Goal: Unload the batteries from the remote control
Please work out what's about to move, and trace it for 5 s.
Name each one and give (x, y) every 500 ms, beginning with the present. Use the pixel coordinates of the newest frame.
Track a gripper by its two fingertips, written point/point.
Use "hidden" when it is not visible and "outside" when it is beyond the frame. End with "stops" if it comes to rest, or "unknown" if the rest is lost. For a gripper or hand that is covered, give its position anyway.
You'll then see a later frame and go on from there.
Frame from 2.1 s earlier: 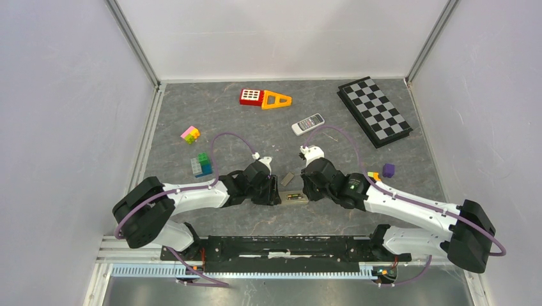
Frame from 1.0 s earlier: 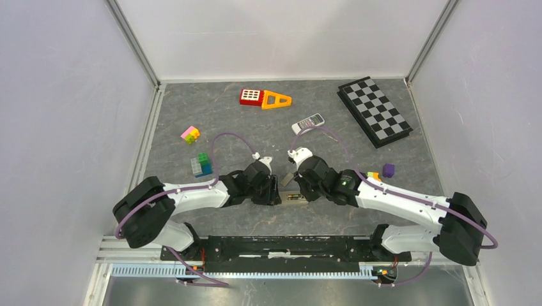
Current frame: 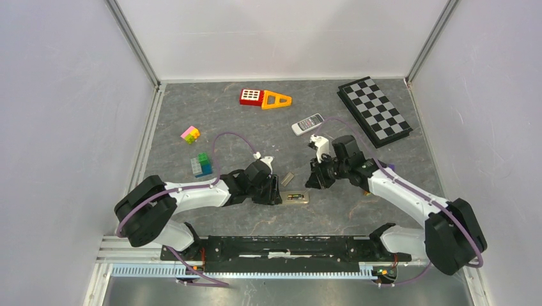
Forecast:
robot's right gripper: (306, 185)/(307, 184) (310, 186)/(312, 186) (311, 184)/(313, 184) (311, 180)/(313, 180) (312, 183)/(314, 183) (310, 183)/(312, 182) (310, 182)/(312, 182) (308, 186)/(309, 186) (319, 179)/(322, 178) (317, 174)/(319, 173) (317, 180)/(320, 179)

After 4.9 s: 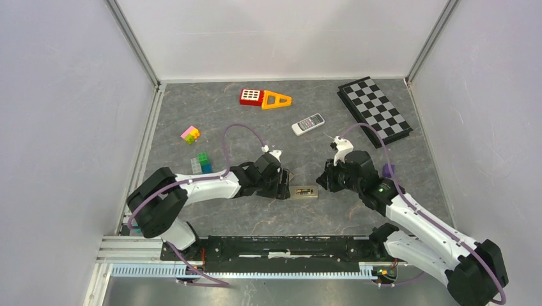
robot's left gripper: (273, 192)/(289, 195) (276, 189)/(290, 191) (277, 188)/(291, 191) (277, 191)/(290, 193) (280, 192)/(291, 194) (281, 192)/(290, 194) (282, 192)/(290, 193) (282, 192)/(289, 193) (281, 191)/(291, 192) (283, 185)/(296, 195) (300, 192)/(305, 202)
robot's right gripper: (317, 179)/(320, 179) (318, 181)/(320, 180) (319, 179)/(322, 178) (318, 178)/(320, 178) (317, 179)/(319, 178) (315, 179)/(318, 178) (313, 177)/(315, 176) (311, 174)/(313, 174) (309, 175)/(310, 175) (307, 172)/(308, 171) (300, 174)/(302, 172)

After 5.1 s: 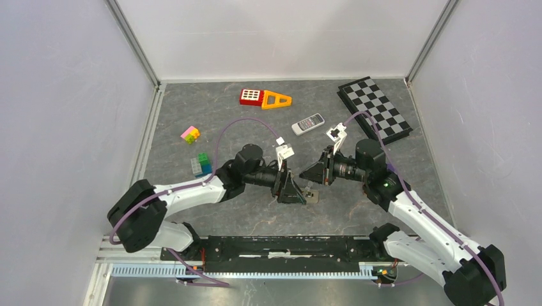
robot's left gripper: (302, 192)/(306, 201) (306, 195)/(307, 197) (303, 198)/(303, 198) (293, 202)/(293, 202) (293, 203)/(293, 203) (292, 194)/(293, 203) (264, 176)/(278, 181) (270, 189)/(286, 193) (277, 190)/(291, 194) (277, 200)/(291, 204) (277, 197)/(293, 199)
robot's right gripper: (300, 174)/(302, 173) (299, 172)/(300, 171) (298, 180)/(302, 174) (303, 187)/(305, 181) (302, 189)/(303, 186) (302, 187)/(302, 186) (318, 178)/(320, 177) (318, 183)/(320, 182) (320, 184)/(323, 182) (319, 185)/(321, 183) (307, 201)/(309, 199)

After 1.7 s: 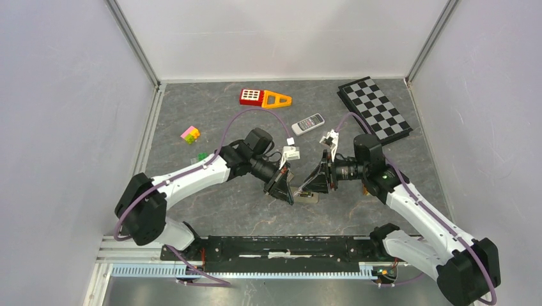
robot's left gripper: (293, 203)/(293, 203) (293, 204)/(293, 204) (272, 174)/(281, 182) (269, 186)/(284, 192) (274, 189)/(289, 193) (275, 191)/(290, 195) (278, 200)/(293, 203) (277, 199)/(292, 202) (277, 201)/(294, 208) (273, 199)/(286, 204) (270, 193)/(284, 197)
robot's right gripper: (303, 188)/(304, 182) (302, 190)/(302, 188) (308, 183)/(310, 182) (316, 184)/(318, 183) (319, 182)/(321, 181) (323, 181)/(326, 180) (314, 193)/(316, 192) (308, 196)/(310, 195) (319, 182)/(321, 181) (316, 184)/(318, 182) (310, 188)/(312, 187)

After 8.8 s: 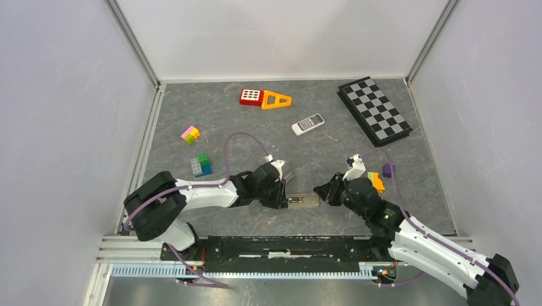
beige remote control: (302, 201) (302, 198) (301, 192) (299, 184) (298, 183) (298, 185) (298, 187) (299, 186) (301, 187) (305, 191) (308, 194)
small beige battery cover: (287, 179) (287, 179) (287, 179) hidden hidden hidden hidden hidden (266, 172) stops
robot's left gripper: (283, 204)/(287, 205) (283, 205)/(287, 206) (286, 205)/(290, 206) (281, 202)/(291, 204) (276, 199)/(290, 202) (278, 196)/(293, 200) (277, 196)/(293, 200) (283, 193)/(301, 199) (286, 194)/(296, 199) (287, 195)/(293, 203) (291, 194)/(296, 202)
robot's right gripper: (314, 189)/(316, 189) (315, 188)/(317, 188) (311, 187)/(313, 188) (317, 184)/(319, 184) (318, 153)/(321, 153) (307, 156)/(310, 156) (310, 166)/(313, 165) (320, 173)/(322, 172) (325, 166)/(328, 165) (316, 171)/(318, 170) (314, 182)/(316, 181)

